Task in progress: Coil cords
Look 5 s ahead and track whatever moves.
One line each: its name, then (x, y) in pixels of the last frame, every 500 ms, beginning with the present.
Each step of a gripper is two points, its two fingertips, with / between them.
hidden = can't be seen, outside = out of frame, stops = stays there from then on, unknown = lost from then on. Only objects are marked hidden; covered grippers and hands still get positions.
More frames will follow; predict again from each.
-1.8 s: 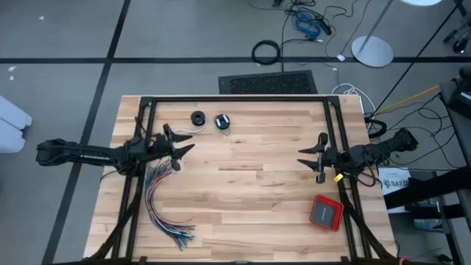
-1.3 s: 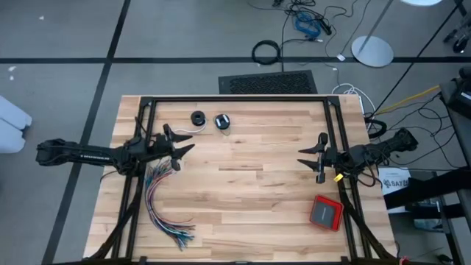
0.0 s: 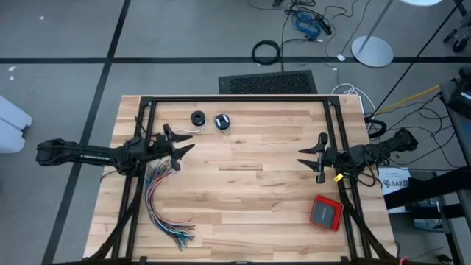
robot's left gripper: (193, 137)/(196, 146) (193, 137)/(196, 146) (193, 137)/(196, 146) (193, 137)/(196, 145) (193, 137)/(196, 146) (193, 137)/(195, 145) (193, 137)/(195, 145) (193, 137)/(195, 145) (193, 138)/(196, 145) (200, 127)/(204, 134) (200, 119)/(203, 126)
robot's right gripper: (297, 160)/(298, 152) (297, 160)/(298, 152) (297, 160)/(298, 152) (297, 160)/(298, 152) (297, 159)/(298, 152) (298, 159)/(298, 152) (296, 167)/(296, 161) (294, 166)/(294, 160) (292, 165)/(292, 159) (290, 160)/(290, 153) (286, 161)/(287, 154)

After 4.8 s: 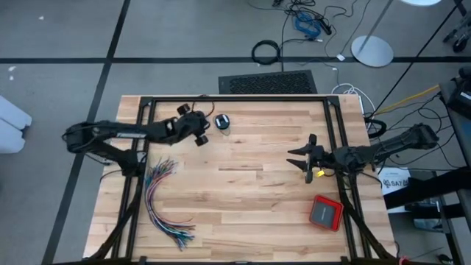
black spool of white wire: hidden hidden hidden hidden hidden (216, 123) (235, 128) (255, 135) (264, 144) (265, 145) (268, 146)
robot's left gripper: (202, 116)/(206, 123) (205, 118)/(208, 126) (197, 117)/(200, 126) (198, 119)/(201, 127) (200, 125)/(201, 128) (212, 124)/(213, 126) (229, 121)/(229, 123) (256, 135)/(256, 137) (262, 141)/(262, 144) (264, 144)/(264, 147) (266, 148)/(267, 151)
robot's right gripper: (287, 159)/(288, 153) (285, 162)/(286, 155) (285, 162)/(286, 155) (285, 162)/(286, 155) (285, 162)/(286, 155) (285, 165)/(285, 158) (285, 162)/(286, 154) (275, 155)/(277, 147) (269, 143)/(273, 135) stops

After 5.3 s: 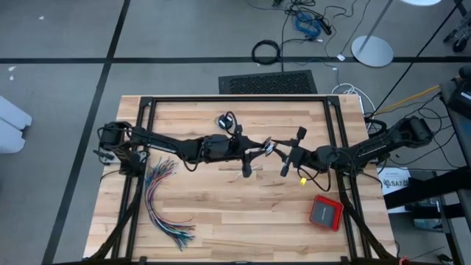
black spool of white wire: (269, 146) (272, 146) (274, 146) (273, 147) (273, 150) (270, 163) (271, 164) (271, 164) (271, 161) (271, 157) (272, 165)
robot's left gripper: (265, 150)/(267, 156) (257, 145)/(259, 156) (265, 152)/(266, 162) (269, 156)/(269, 164) (262, 163)/(262, 163) (260, 142)/(260, 142) (261, 143)/(261, 144) (255, 148)/(255, 148) (249, 163)/(249, 163) (256, 178)/(256, 178) (265, 163)/(265, 163)
robot's right gripper: (270, 142)/(271, 138) (273, 143)/(275, 139) (276, 145)/(277, 142) (276, 146)/(277, 143) (275, 148)/(276, 144) (272, 163)/(272, 159) (273, 168)/(273, 165) (274, 165)/(274, 160) (275, 160)/(276, 155) (276, 159)/(277, 158) (277, 167)/(277, 167)

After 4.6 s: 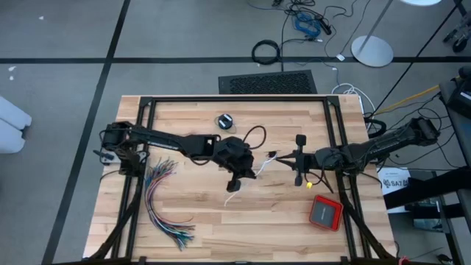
black spool of white wire: (272, 156) (272, 168) (273, 180) (278, 169) (279, 175) (277, 183) (280, 171) (280, 178) (280, 193) (284, 197) (288, 193)
robot's left gripper: (256, 177)/(256, 177) (265, 157)/(265, 157) (265, 155)/(265, 155) (252, 179)/(252, 179) (264, 164)/(264, 164) (260, 152)/(260, 152) (250, 178)/(250, 178) (264, 152)/(264, 152) (264, 143)/(264, 143) (262, 146)/(263, 150) (267, 151)/(265, 163)
robot's right gripper: (277, 159)/(277, 158) (277, 170)/(277, 170) (279, 183)/(279, 183) (283, 170)/(283, 170) (285, 176)/(285, 176) (283, 190)/(283, 190) (284, 172)/(284, 172) (285, 180)/(285, 180) (286, 196)/(286, 196) (291, 200)/(291, 200) (296, 194)/(296, 194)

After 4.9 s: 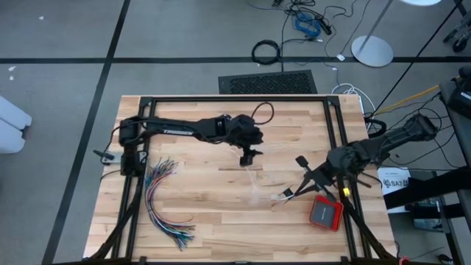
black spool of white wire: (288, 194) (287, 188) (284, 177) (283, 175) (284, 174) (284, 176) (284, 177) (284, 177) (285, 178) (281, 185) (277, 189)
robot's left gripper: (263, 144)/(263, 155) (272, 176)/(267, 187) (275, 187)/(273, 197) (273, 185)/(272, 195) (271, 184)/(270, 188) (271, 176)/(271, 177) (272, 182)/(269, 190) (274, 187)/(272, 193) (270, 186)/(270, 186) (276, 161)/(276, 162) (271, 164)/(271, 164)
robot's right gripper: (296, 195)/(296, 195) (294, 189)/(294, 189) (289, 179)/(289, 179) (289, 177)/(289, 177) (289, 177)/(289, 177) (290, 180)/(290, 180) (290, 179)/(290, 179) (289, 179)/(289, 179) (291, 180)/(291, 180) (285, 190)/(285, 190) (284, 193)/(284, 193)

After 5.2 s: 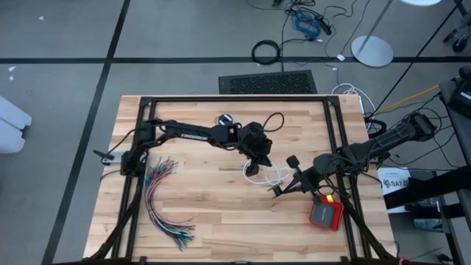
black spool of white wire: (277, 190) (278, 186) (275, 180) (276, 177) (278, 175) (279, 174) (279, 170) (278, 168) (276, 170) (273, 170) (273, 164)
robot's left gripper: (271, 166)/(271, 166) (269, 168)/(269, 169) (272, 164)/(272, 165) (272, 162)/(272, 163) (273, 163)/(272, 164) (276, 166)/(276, 167) (280, 170)/(280, 171) (277, 174)/(277, 175) (279, 176)/(278, 177) (269, 184)/(268, 184) (276, 171)/(275, 176)
robot's right gripper: (284, 193)/(284, 193) (285, 190)/(285, 190) (279, 180)/(279, 180) (281, 182)/(281, 182) (284, 181)/(284, 181) (284, 181)/(284, 181) (282, 175)/(282, 175) (279, 170)/(279, 170) (276, 177)/(276, 177) (276, 175)/(276, 175) (275, 162)/(275, 162)

